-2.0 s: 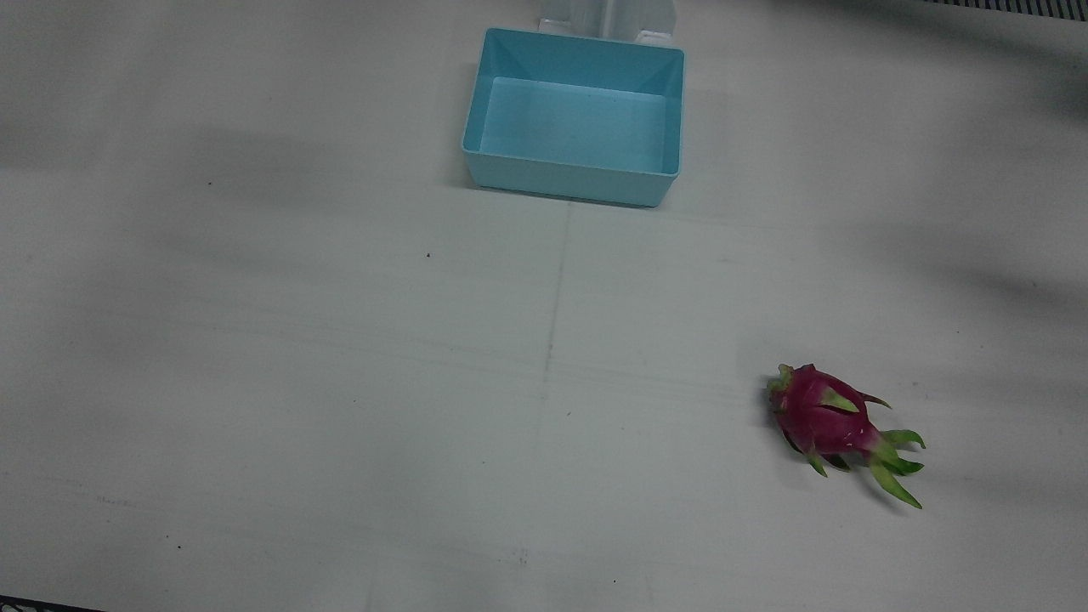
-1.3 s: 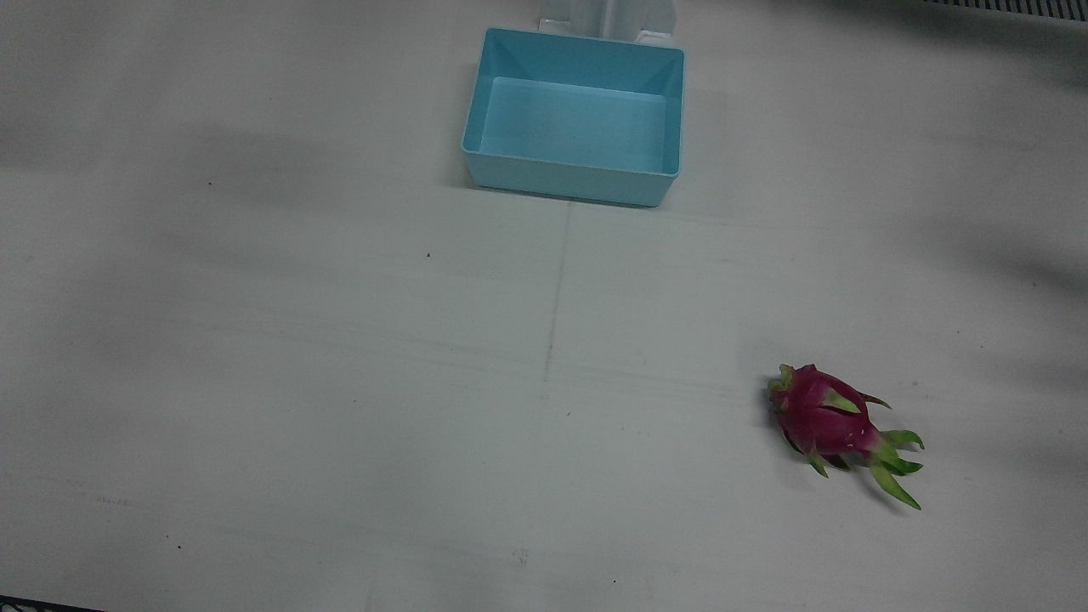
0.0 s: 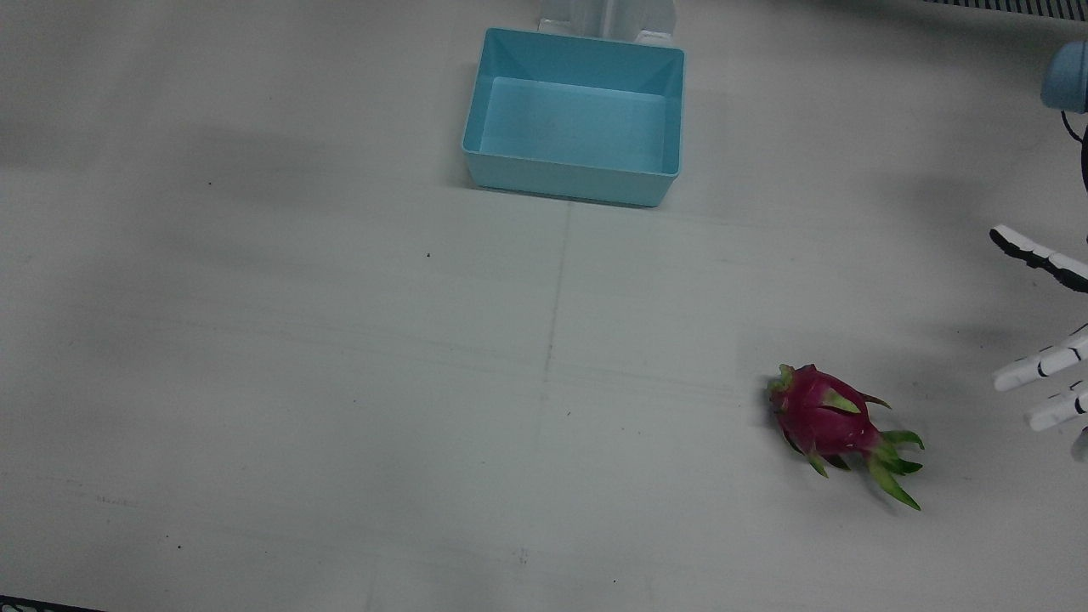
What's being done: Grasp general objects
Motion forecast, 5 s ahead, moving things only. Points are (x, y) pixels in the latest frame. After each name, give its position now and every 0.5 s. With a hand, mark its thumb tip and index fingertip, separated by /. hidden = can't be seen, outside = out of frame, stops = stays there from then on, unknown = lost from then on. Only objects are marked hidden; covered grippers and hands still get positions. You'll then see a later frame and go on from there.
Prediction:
pink dragon fruit: (835, 423) (835, 423) (835, 423) (835, 423) (835, 423) (835, 423) (835, 423) (835, 423) (843, 421) (850, 419) (860, 415)
white five-fingered robot hand: (995, 231)/(998, 382) (911, 246)/(902, 391) (861, 278)/(853, 425) (836, 300)/(828, 446) (813, 310)/(801, 449) (791, 320)/(776, 453) (797, 328)/(790, 464) (799, 332)/(788, 464) (800, 345)/(796, 455) (801, 357)/(805, 447) (805, 366)/(816, 438)

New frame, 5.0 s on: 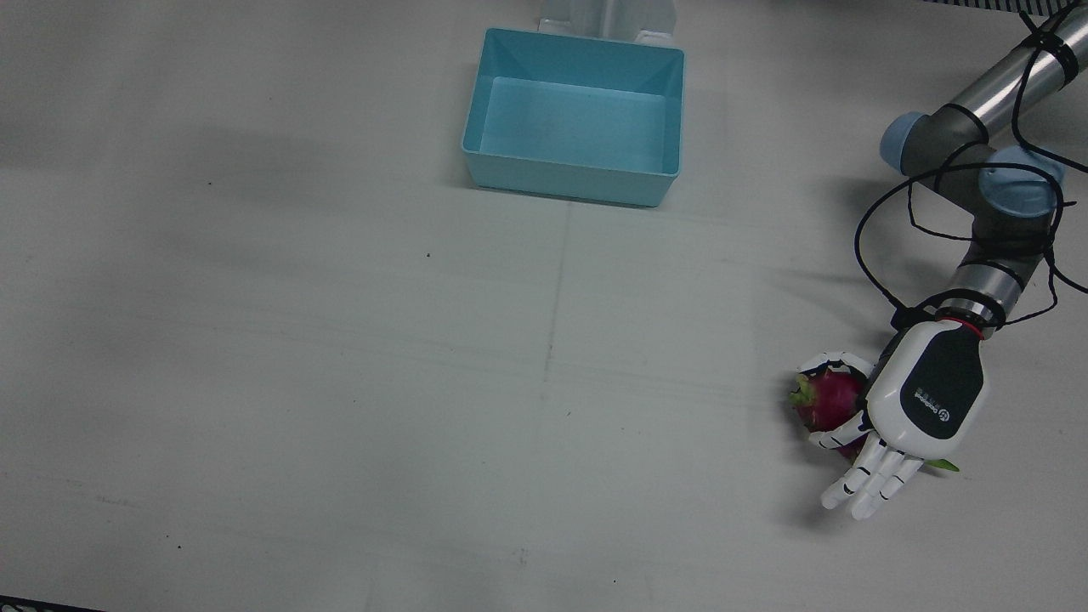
pink dragon fruit: (857, 417) (896, 397) (935, 378) (952, 328) (965, 273) (919, 216) (843, 153) (742, 85) (711, 54) (679, 27) (646, 7)
white five-fingered robot hand: (802, 369)/(813, 439) (842, 331)/(854, 425) (882, 294)/(895, 411) (925, 230)/(911, 355) (970, 160)/(921, 291) (954, 106)/(872, 224) (895, 56)/(795, 155) (796, 7)/(699, 82) (761, 0)/(668, 49) (726, 0)/(636, 22) (686, 0)/(596, 0)

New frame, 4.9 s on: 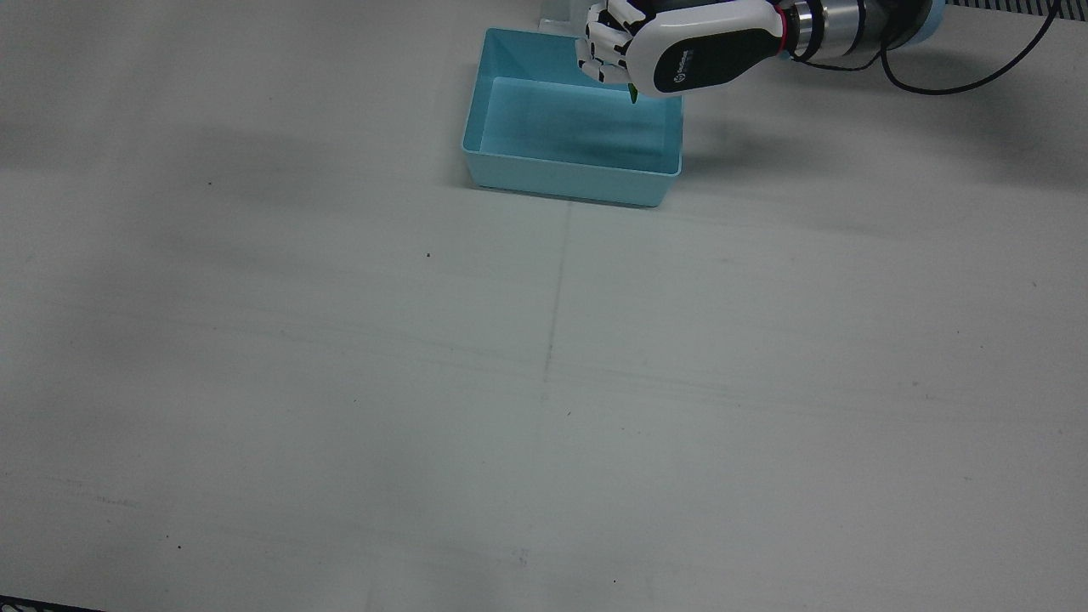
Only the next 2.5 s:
pink dragon fruit: (646, 7) hidden hidden hidden hidden (546, 99)
white five-fingered robot hand: (692, 0)/(602, 0) (669, 0)/(581, 0) (647, 0)/(558, 0) (626, 0)/(526, 0) (606, 0)/(495, 0) (590, 0)/(471, 0)

